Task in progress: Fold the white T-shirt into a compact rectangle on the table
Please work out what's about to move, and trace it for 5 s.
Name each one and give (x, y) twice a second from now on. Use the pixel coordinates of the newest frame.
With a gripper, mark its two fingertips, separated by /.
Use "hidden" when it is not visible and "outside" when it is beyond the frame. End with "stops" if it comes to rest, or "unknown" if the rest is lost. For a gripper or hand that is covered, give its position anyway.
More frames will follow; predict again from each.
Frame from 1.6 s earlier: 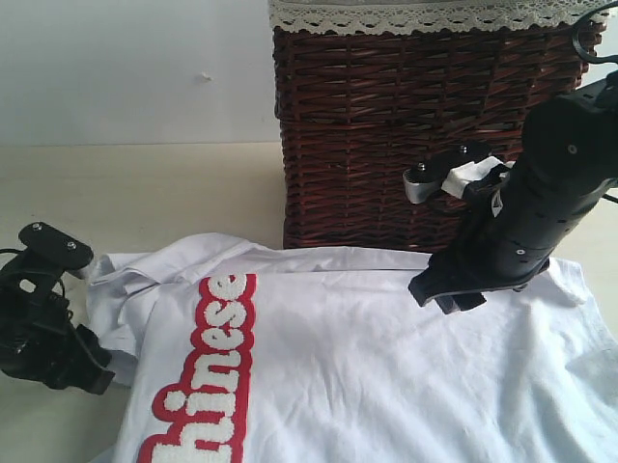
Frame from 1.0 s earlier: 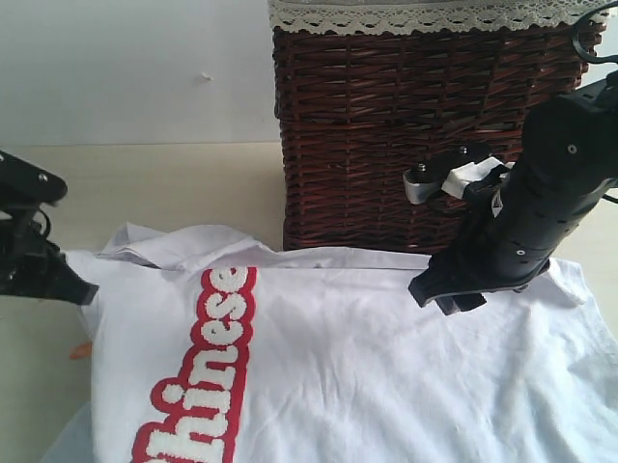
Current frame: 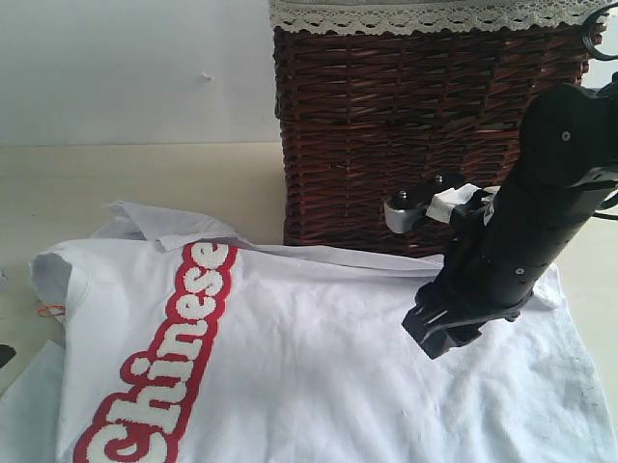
white T-shirt with red lettering: (314, 367) (314, 367) (314, 367) (291, 368) (275, 368) stops
robot's left gripper: outside/(8, 356) outside (48, 395)/(48, 395) outside outside outside outside (0, 301)/(4, 357) (7, 325)/(7, 326) (6, 358)/(6, 359) (17, 300)/(29, 374)
robot's right gripper: (423, 352)/(462, 326) (415, 363)/(448, 342) (434, 359)/(435, 359) (434, 359)/(435, 359) (431, 340)/(432, 339) (488, 364)/(486, 358) (478, 407)/(472, 337) (433, 390)/(446, 327) (467, 414)/(455, 343) (471, 418)/(457, 346) (442, 413)/(445, 321)

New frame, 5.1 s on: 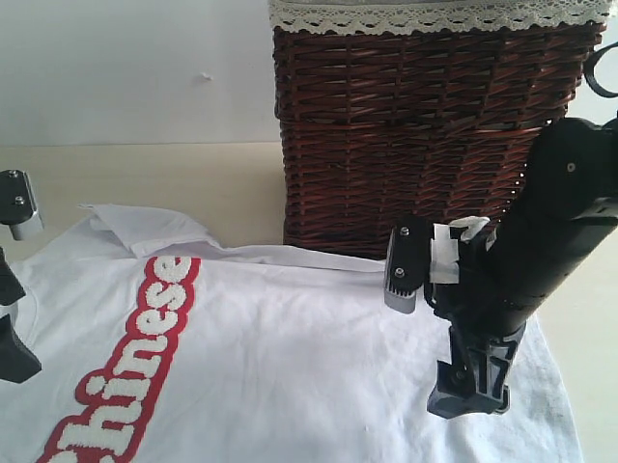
white T-shirt with red lettering: (275, 368) (275, 368) (276, 368) (277, 367) (276, 364) (269, 358) (270, 357) (278, 335) (290, 264) (289, 216) (289, 259)
robot's left gripper: (17, 300)/(29, 374) outside (11, 308)/outside (18, 328)/outside (24, 335)/outside (11, 370)/(9, 375) (13, 360)/(11, 364) outside outside outside outside
robot's right gripper: (434, 412)/(441, 321) (500, 412)/(488, 322) (520, 440)/(498, 353) (507, 431)/(489, 347) (497, 422)/(484, 340) (486, 409)/(479, 342) (481, 366)/(480, 361) (538, 268)/(538, 260) (616, 160)/outside outside outside

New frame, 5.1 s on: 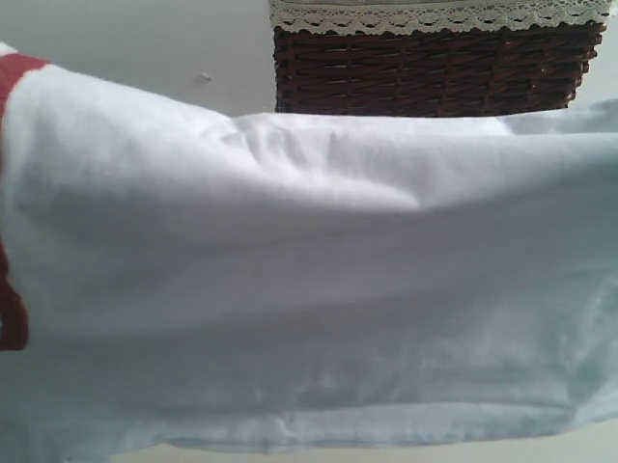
white T-shirt with red lettering: (290, 270) (266, 338) (237, 333) (237, 333) (237, 334) (237, 334) (237, 334) (237, 334) (244, 346) (257, 366) (265, 376)
robot's left gripper: outside (7, 260)/(8, 266) (22, 220)/(24, 224) (24, 196)/(41, 216) (8, 224)/(35, 240) (32, 341)/(32, 342) (58, 460)/outside (74, 439)/outside (78, 445)/outside outside (26, 380)/(23, 389)
robot's right gripper: outside (531, 259)/(534, 253) (492, 281)/(529, 215) (474, 287)/(516, 230) (454, 345)/(471, 308) (449, 332)/(449, 331) (442, 329)/(442, 329) (440, 328)/(440, 328) (440, 328)/(440, 328) (438, 328)/(438, 327) (434, 329)/(434, 329)

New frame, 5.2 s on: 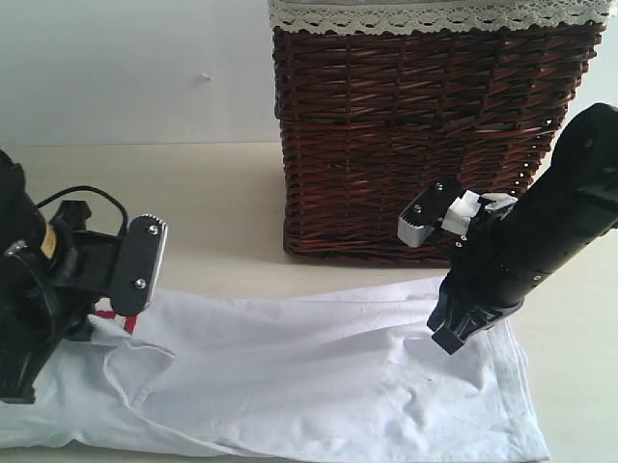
white T-shirt with red lettering: (265, 373) (265, 373) (265, 373) (265, 373) (265, 373) (265, 373) (265, 373) (265, 373) (265, 371) (249, 359) (198, 347)
robot's left gripper: (81, 331)/(78, 341) (60, 244)/(73, 304) (104, 348)/(105, 348) (127, 374)/(128, 376) outside outside outside outside (4, 381)/(19, 375) outside (1, 245)/(10, 240)
robot's right gripper: (434, 329)/(434, 329) (433, 329)/(433, 329) (432, 331)/(432, 331) (432, 334)/(433, 334) (432, 334)/(433, 334) (432, 335)/(433, 335) (431, 338)/(432, 337) (431, 338)/(431, 338) (430, 338)/(430, 337) (446, 333)/(447, 333) (477, 317)/(477, 317)

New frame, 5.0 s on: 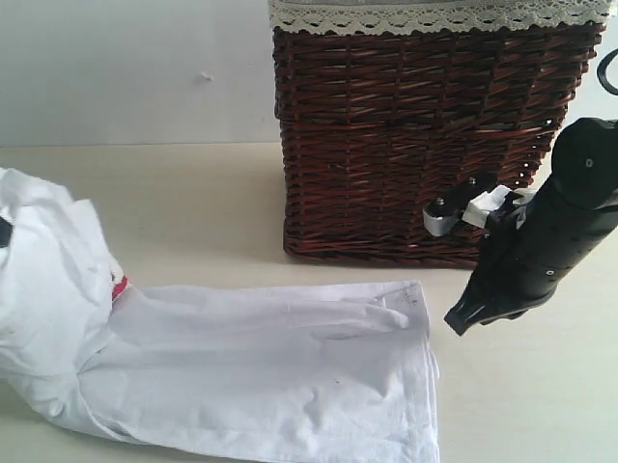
white T-shirt with red lettering: (198, 347) (269, 353) (340, 358) (382, 362) (382, 362) (382, 362) (379, 361) (363, 356) (363, 356) (359, 349) (387, 343)
robot's left gripper: (1, 245)/(10, 240) (297, 263)/(307, 260) (322, 278)/(380, 263) (200, 305)/(236, 332) (202, 302)/(238, 327) (206, 302)/(243, 327) (208, 301)/(245, 326) (208, 301)/(246, 326) (211, 299)/(249, 323) (212, 298)/(250, 321) (207, 333)/(243, 357)
robot's right gripper: (477, 317)/(477, 317) (484, 313)/(484, 312) (490, 330)/(490, 330) (485, 379)/(486, 379) (468, 382)/(501, 393) (438, 366)/(485, 394) (435, 375)/(480, 404) (422, 358)/(459, 384) (424, 345)/(455, 367) (404, 293)/(406, 295) (452, 208)/(456, 210)

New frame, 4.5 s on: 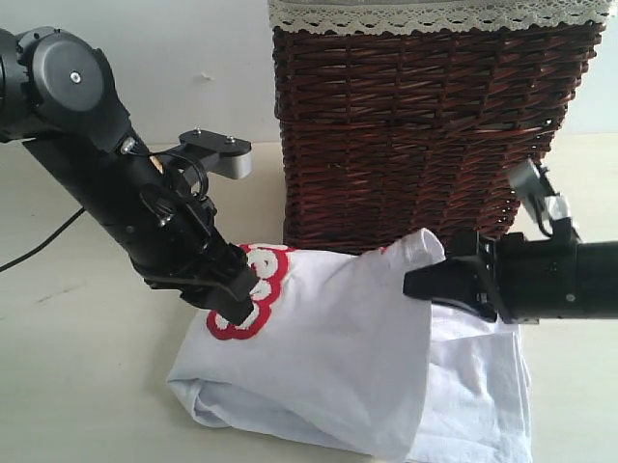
white T-shirt with red lettering: (359, 349) (387, 343) (414, 337) (434, 337) (443, 349) (452, 360) (454, 372) (454, 374) (449, 377) (411, 377) (364, 377)
robot's left gripper: (212, 298)/(250, 321) (207, 333)/(243, 357) (272, 406)/(297, 421) (299, 400)/(325, 411) (302, 403)/(318, 408) (304, 404)/(320, 408) (308, 364)/(336, 376) (328, 326)/(354, 337) (330, 388)/(341, 393) (286, 414)/(287, 414) (224, 417)/(225, 417)
robot's right gripper: (404, 293)/(406, 295) (452, 208)/(456, 210) (456, 195)/(460, 198) (452, 179)/(455, 182) (488, 197)/(493, 198) outside (587, 326)/outside (510, 348)/(511, 348) (489, 367)/(489, 367) (425, 345)/(426, 345) (390, 316)/(390, 316)

